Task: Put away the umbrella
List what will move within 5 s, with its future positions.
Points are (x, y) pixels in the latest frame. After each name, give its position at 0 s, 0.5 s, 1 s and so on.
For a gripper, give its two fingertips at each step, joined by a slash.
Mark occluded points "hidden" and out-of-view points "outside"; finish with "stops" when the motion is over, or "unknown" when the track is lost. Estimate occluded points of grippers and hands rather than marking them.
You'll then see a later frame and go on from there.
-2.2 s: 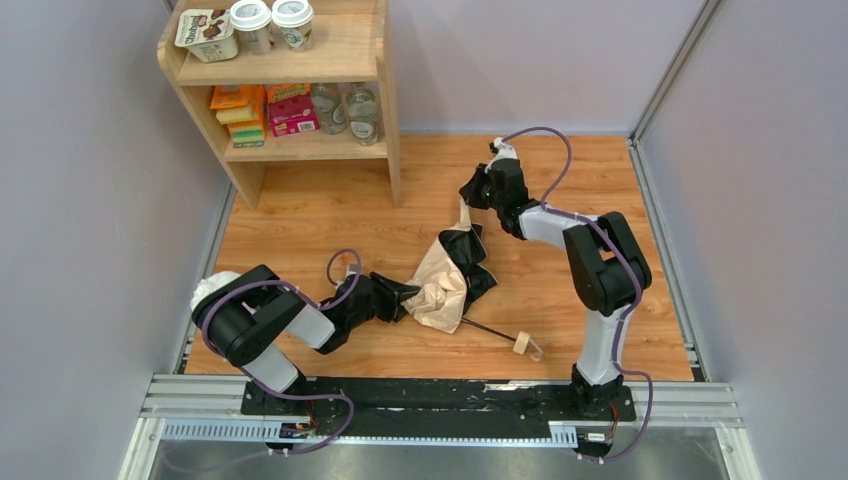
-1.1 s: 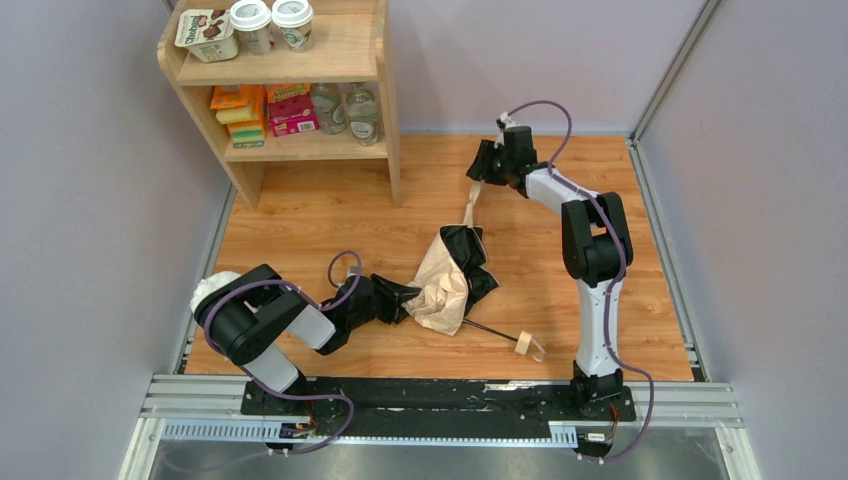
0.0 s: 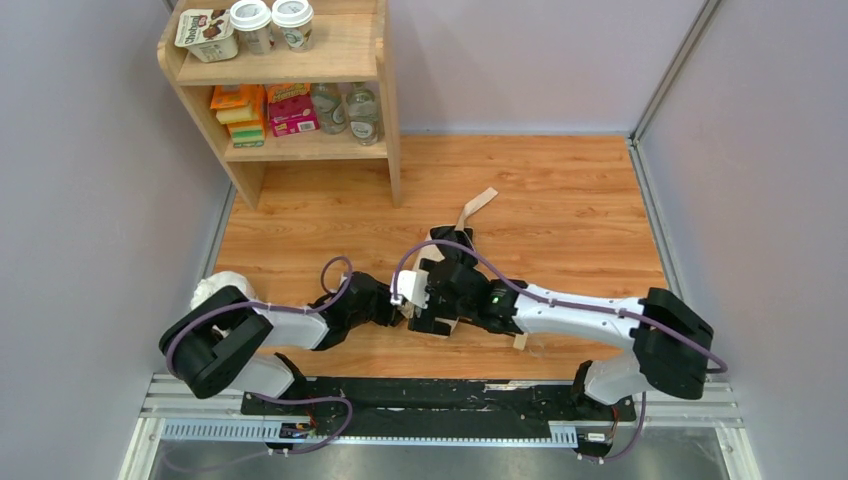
beige and black folding umbrella: (445, 282) (439, 281) (432, 280) (428, 278) stops
robot's left gripper: (411, 305)/(413, 293) (398, 303)/(400, 292) (378, 301)/(383, 277) (362, 303)/(370, 280) (383, 303)/(391, 279) (385, 298)/(394, 273) (394, 285)/(398, 275) (390, 293)/(395, 281) (387, 301)/(392, 289) (384, 305)/(389, 293) (380, 306)/(385, 294)
robot's right gripper: (426, 319)/(434, 279) (411, 311)/(414, 291) (402, 308)/(405, 299) (400, 301)/(404, 296) (402, 298)/(404, 296) (402, 296)/(404, 294) (402, 293)/(405, 291) (397, 295)/(412, 284) (397, 326)/(413, 287) (396, 308)/(405, 285) (395, 310)/(399, 299)

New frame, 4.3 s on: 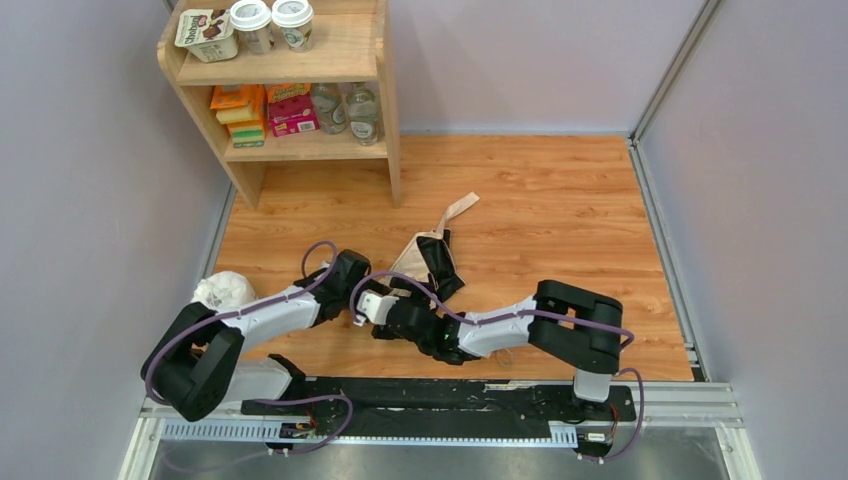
robot's left gripper: (386, 305)/(391, 293) (382, 306)/(386, 295) (370, 305)/(379, 286) (353, 289)/(363, 265) (367, 294)/(377, 269) (371, 292)/(383, 268) (381, 276)/(384, 272) (381, 288)/(385, 279) (378, 303)/(383, 293) (376, 303)/(381, 293) (355, 283)/(372, 262)
robot's right gripper: (398, 311)/(410, 279) (397, 310)/(401, 298) (391, 309)/(395, 298) (391, 294)/(396, 287) (397, 288)/(400, 286) (399, 287)/(401, 287) (400, 287)/(402, 286) (394, 289)/(416, 272) (385, 330)/(398, 291) (394, 311)/(399, 303) (389, 299)/(395, 292)

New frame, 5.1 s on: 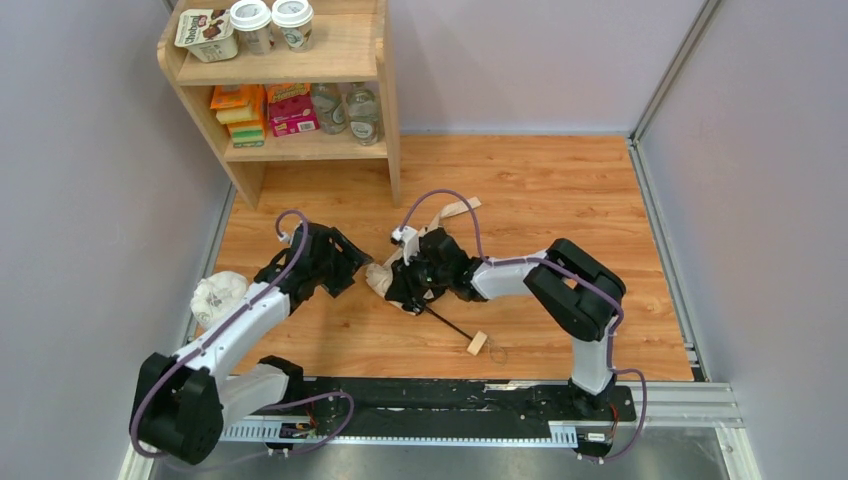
robot's left gripper: (354, 279)/(370, 258) (369, 288)/(382, 265) (377, 284)/(389, 260) (385, 279)/(389, 271) (388, 285)/(393, 276) (385, 291)/(390, 282) (384, 290)/(389, 282) (362, 282)/(379, 262) (362, 287)/(376, 264) (370, 286)/(378, 260) (373, 283)/(382, 257)
robot's right gripper: (389, 297)/(395, 290) (395, 287)/(399, 285) (395, 286)/(399, 284) (394, 286)/(398, 284) (403, 283)/(421, 269) (392, 314)/(409, 280) (400, 296)/(402, 293) (393, 293)/(397, 289) (388, 285)/(392, 284) stops

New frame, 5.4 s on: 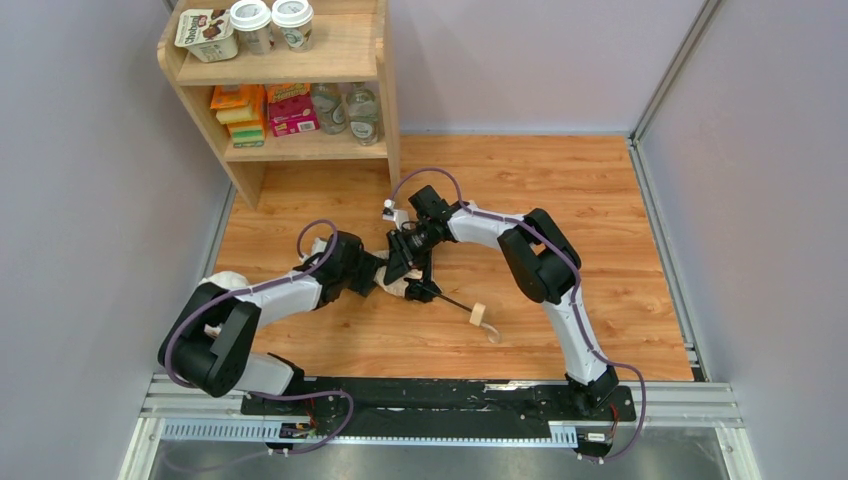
robot's left gripper: (377, 279)/(384, 263) (384, 275)/(386, 271) (385, 275)/(388, 269) (385, 277)/(389, 270) (386, 276)/(390, 268) (370, 280)/(384, 260) (364, 270)/(377, 248) (371, 271)/(382, 249) (373, 263)/(382, 248) (383, 260)/(385, 257) (383, 263)/(385, 259)
robot's right gripper: (388, 284)/(392, 284) (390, 284)/(398, 282) (399, 284)/(423, 262) (387, 300)/(404, 267) (400, 279)/(402, 276) (393, 277)/(396, 274) (388, 270)/(390, 268) (389, 268)/(392, 267) (390, 266)/(392, 265) (394, 263)/(398, 262) (380, 287)/(407, 264)

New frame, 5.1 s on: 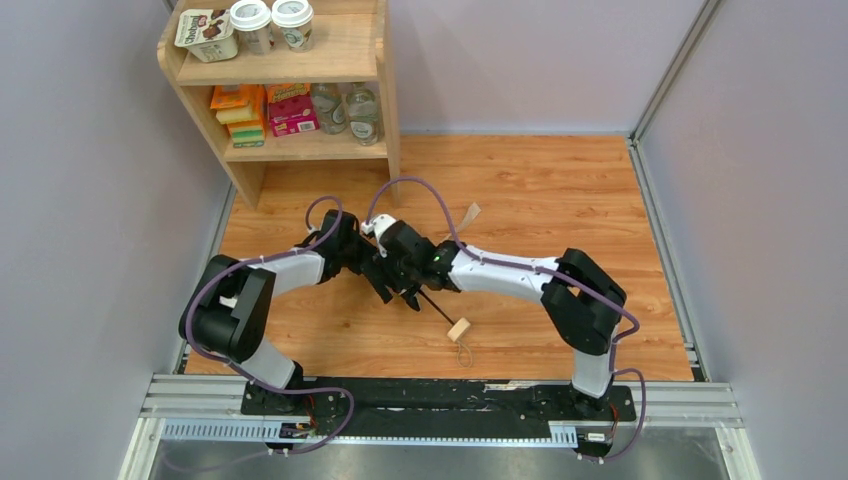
beige and black folding umbrella: (412, 274) (413, 277) (416, 294) stops
robot's left gripper: (383, 263)/(385, 259) (383, 269)/(385, 265) (370, 290)/(386, 271) (364, 298)/(382, 277) (373, 291)/(386, 268) (382, 292)/(393, 275) stops
robot's right gripper: (379, 288)/(407, 264) (389, 278)/(406, 266) (392, 292)/(400, 286) (389, 292)/(394, 289) (389, 292)/(394, 289) (389, 292)/(394, 289) (389, 289)/(399, 284) (376, 295)/(402, 268) (391, 309)/(414, 282) (388, 299)/(409, 277) (394, 295)/(400, 290)

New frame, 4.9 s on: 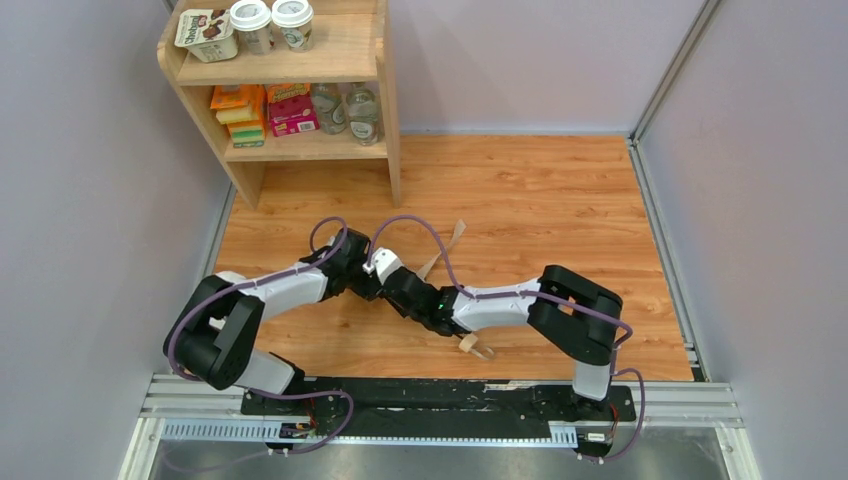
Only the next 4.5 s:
robot's left gripper: (385, 290)/(392, 280) (358, 284)/(378, 265) (366, 290)/(385, 270) (367, 290)/(384, 269) (383, 277)/(383, 277) (381, 279)/(381, 279) (378, 279)/(379, 278) (357, 281)/(374, 260) (363, 286)/(379, 263) (364, 284)/(380, 263)

